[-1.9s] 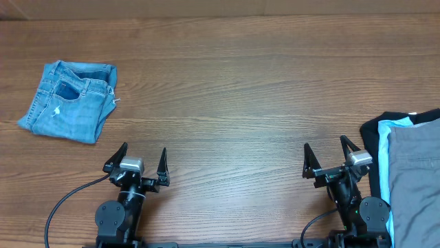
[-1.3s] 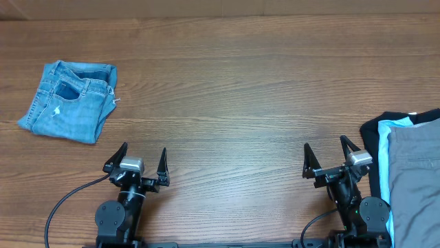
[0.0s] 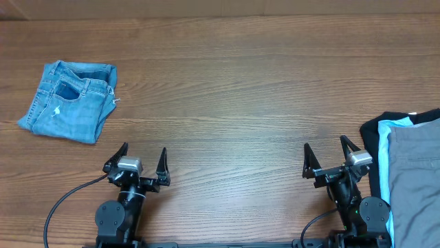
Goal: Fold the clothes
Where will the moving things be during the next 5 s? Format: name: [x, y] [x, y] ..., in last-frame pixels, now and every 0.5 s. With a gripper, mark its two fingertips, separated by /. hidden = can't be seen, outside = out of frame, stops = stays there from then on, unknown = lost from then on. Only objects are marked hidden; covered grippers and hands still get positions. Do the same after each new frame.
robot's left gripper: [128, 144]/[164, 148] [133, 146]/[164, 147] [130, 142]/[167, 150] [126, 114]/[164, 115] [133, 122]/[169, 123] [133, 125]/[169, 126] [133, 125]/[169, 126] [133, 125]/[169, 127] [133, 130]/[169, 132] stops
robot's right gripper: [306, 145]/[341, 137] [302, 147]/[335, 137] [308, 145]/[342, 135] [307, 125]/[339, 131] [322, 107]/[351, 125] [389, 129]/[401, 148] [391, 137]/[404, 153] [388, 138]/[402, 153] [381, 143]/[399, 158] [389, 133]/[405, 147] [403, 137]/[403, 138]

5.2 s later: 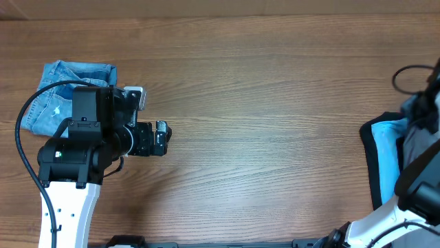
gray shorts: [432, 188] [393, 134] [286, 145] [278, 146] [278, 146] [245, 130] [221, 118] [220, 118] [220, 118] [227, 113] [235, 107]
robot's left gripper: [133, 130]/[169, 132] [126, 120]/[165, 123] [89, 103]/[139, 106] [123, 111]/[152, 113] [201, 114]/[201, 114] [185, 103]/[185, 103] [149, 98]/[157, 97] [148, 89]/[148, 89] [150, 97]/[150, 97] [162, 117]/[162, 117] [187, 97]/[187, 96]
robot's right gripper: [418, 123]/[418, 123] [356, 41]/[356, 41] [197, 107]/[215, 102] [280, 53]/[303, 58] [303, 60]/[327, 67] [291, 80]/[314, 87] [283, 84]/[302, 90] [280, 106]/[295, 111] [278, 107]/[282, 108] [268, 114]/[271, 116] [293, 95]/[296, 99]

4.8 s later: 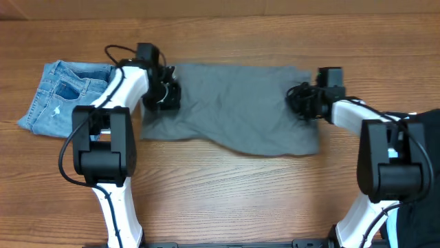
gray shorts: [234, 107] [236, 106] [238, 104] [239, 103] [238, 101] [237, 101] [234, 94] [230, 90] [227, 114] [225, 136] [227, 143]
robot's left gripper: [178, 107]/[178, 107] [166, 83]/[183, 79] [158, 55]/[176, 51] [173, 57]/[174, 57] [171, 54]/[171, 54] [165, 56]/[165, 56] [159, 53]/[159, 53] [142, 66]/[142, 66] [130, 107]/[130, 107] [140, 180]/[145, 179] [139, 167]/[153, 164]
robot's right gripper: [288, 100]/[289, 101] [293, 86]/[300, 93] [293, 93]/[301, 101] [298, 94]/[308, 100] [329, 68]/[340, 74] [307, 74]/[315, 80] [313, 69]/[313, 69] [324, 75]/[324, 75] [326, 113]/[326, 114] [330, 163]/[331, 163] [327, 146]/[342, 154]

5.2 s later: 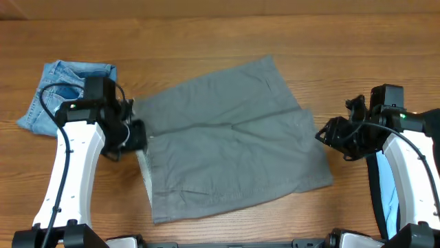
gray shorts: [228, 145] [225, 137] [219, 128] stops
robot's left gripper: [135, 143]/[144, 141] [149, 121]/[149, 121] [161, 59]/[162, 59] [111, 36]/[122, 34] [96, 92]/[119, 90] [120, 155]/[136, 148] [127, 159]/[139, 153] [124, 173]/[135, 168] [139, 178]/[139, 178] [134, 177]/[143, 172] [130, 176]/[143, 169]
robot's right gripper: [315, 136]/[327, 142] [294, 115]/[304, 118] [295, 107]/[305, 111] [300, 141]/[315, 149] [304, 155]/[324, 164] [304, 161]/[324, 171] [302, 166]/[322, 177] [293, 181]/[310, 195] [293, 166]/[309, 179] [291, 187]/[305, 198] [292, 191]/[295, 194]

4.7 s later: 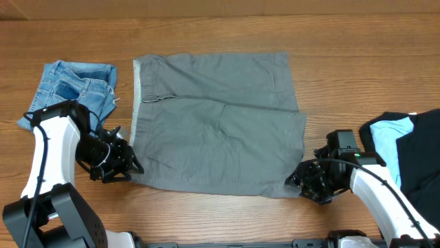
robot's left gripper: [132, 178]/[143, 172] [131, 174]/[142, 167] [127, 179]/[144, 169] [144, 188]/[157, 181] [125, 80]/[125, 80] [157, 88]/[157, 88] [154, 55]/[154, 55] [130, 69]/[142, 67] [135, 116]/[142, 114] [119, 134]/[134, 131] [132, 146]/[149, 142]
robot's right gripper: [286, 183]/[299, 194] [298, 195]/[298, 195] [307, 197]/[307, 197] [301, 178]/[312, 188] [298, 128]/[307, 134] [287, 126]/[296, 132] [286, 128]/[294, 135] [292, 122]/[307, 129] [298, 116]/[310, 121] [298, 115]/[299, 115] [306, 112]/[310, 114]

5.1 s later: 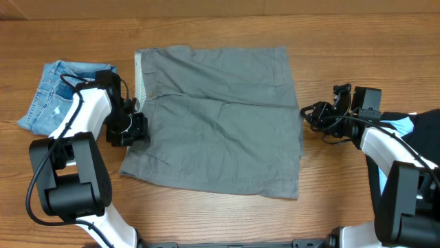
gray shorts: [215, 121] [215, 121] [215, 121] [215, 121] [215, 121] [214, 122] [206, 123] [201, 124] stops
robot's left gripper: [132, 144]/[149, 140] [129, 147]/[144, 144] [140, 132]/[149, 131] [138, 132]/[144, 130] [140, 114]/[149, 113] [142, 120]/[142, 120] [120, 121]/[120, 121] [122, 126]/[123, 125] [122, 127]/[122, 127] [118, 131]/[118, 130] [113, 133]/[125, 127]
robot's right gripper: [301, 112]/[308, 117] [298, 118]/[305, 123] [298, 119]/[305, 124] [298, 120]/[305, 125] [298, 120]/[305, 125] [299, 120]/[305, 125] [298, 122]/[309, 127] [283, 115]/[292, 118] [282, 107]/[285, 109] [288, 98]/[297, 105] [283, 153]/[294, 160]

